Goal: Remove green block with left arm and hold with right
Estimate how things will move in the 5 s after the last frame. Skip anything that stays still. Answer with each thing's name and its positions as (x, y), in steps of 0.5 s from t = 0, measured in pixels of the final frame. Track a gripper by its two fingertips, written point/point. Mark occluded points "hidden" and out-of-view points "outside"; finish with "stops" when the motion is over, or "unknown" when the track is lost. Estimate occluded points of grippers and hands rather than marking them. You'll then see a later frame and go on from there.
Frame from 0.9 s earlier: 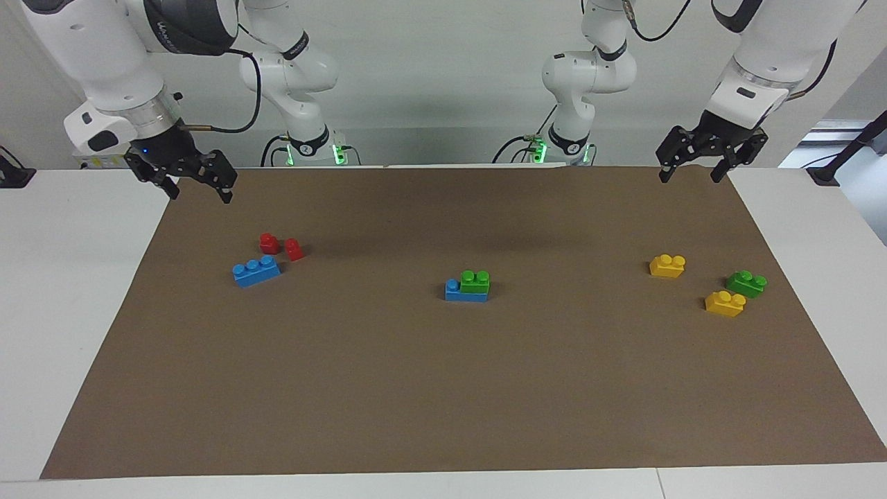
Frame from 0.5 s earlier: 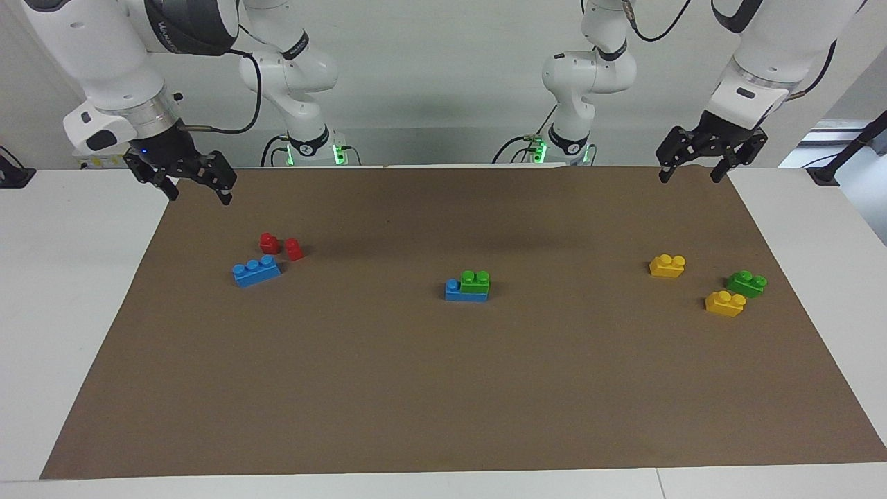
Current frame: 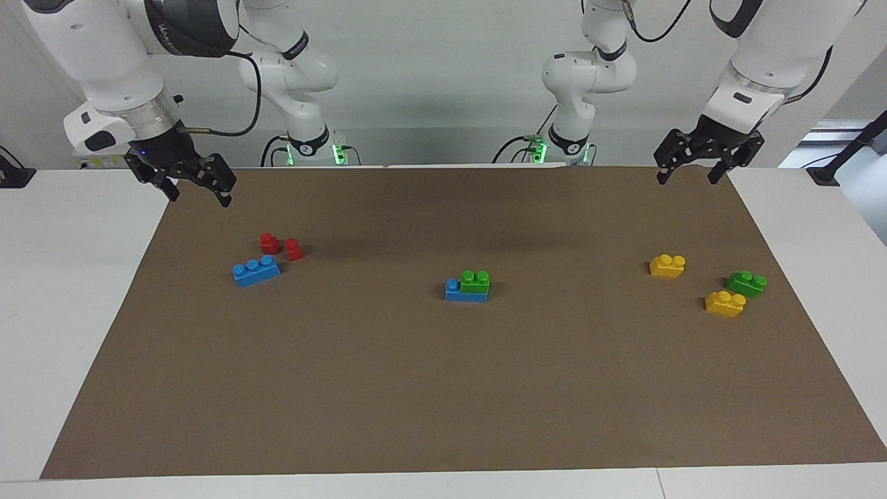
robot's left gripper: (664, 181)/(711, 180) (649, 183)/(695, 182) (607, 194)/(647, 186) (560, 211)/(586, 192) (517, 241)/(526, 215) (497, 264)/(499, 235) (493, 285)/(487, 254) (492, 302)/(484, 270) (494, 302)/(483, 271) (484, 295)/(474, 264) (480, 298)/(472, 273)
robot's right gripper: (178, 199)/(226, 205) (246, 217)/(277, 238) (340, 253)/(354, 282) (391, 257)/(396, 290) (423, 270)/(426, 303) (443, 273)/(446, 304) (447, 280)/(450, 309) (449, 292)/(450, 304) stops

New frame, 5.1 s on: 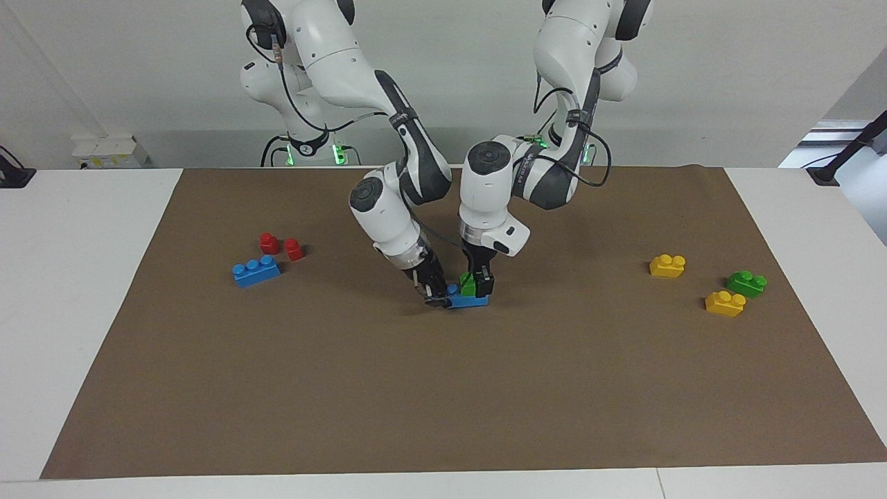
green block: (474, 286) (474, 286) (515, 277) (581, 281) (656, 291) (672, 317) (682, 334) stops
long blue block: (467, 297) (467, 297) (459, 301) (383, 301) (284, 299) stops
robot's left gripper: (479, 297)/(473, 276) (478, 293)/(474, 282) (511, 276)/(507, 265) (585, 290)/(582, 278) (659, 299)/(657, 287) (677, 324)/(678, 312) (687, 341)/(688, 330) (685, 348)/(691, 321) (691, 351)/(703, 324) (693, 323)/(718, 300) (687, 278)/(725, 264)
robot's right gripper: (448, 295)/(449, 306) (448, 295)/(449, 306) (446, 297)/(447, 308) (373, 306)/(375, 318) (268, 304)/(269, 316) (267, 303)/(268, 314) (274, 300)/(276, 317) (258, 281)/(264, 310) (219, 237)/(249, 254) (190, 190)/(236, 194) (179, 180)/(229, 182)

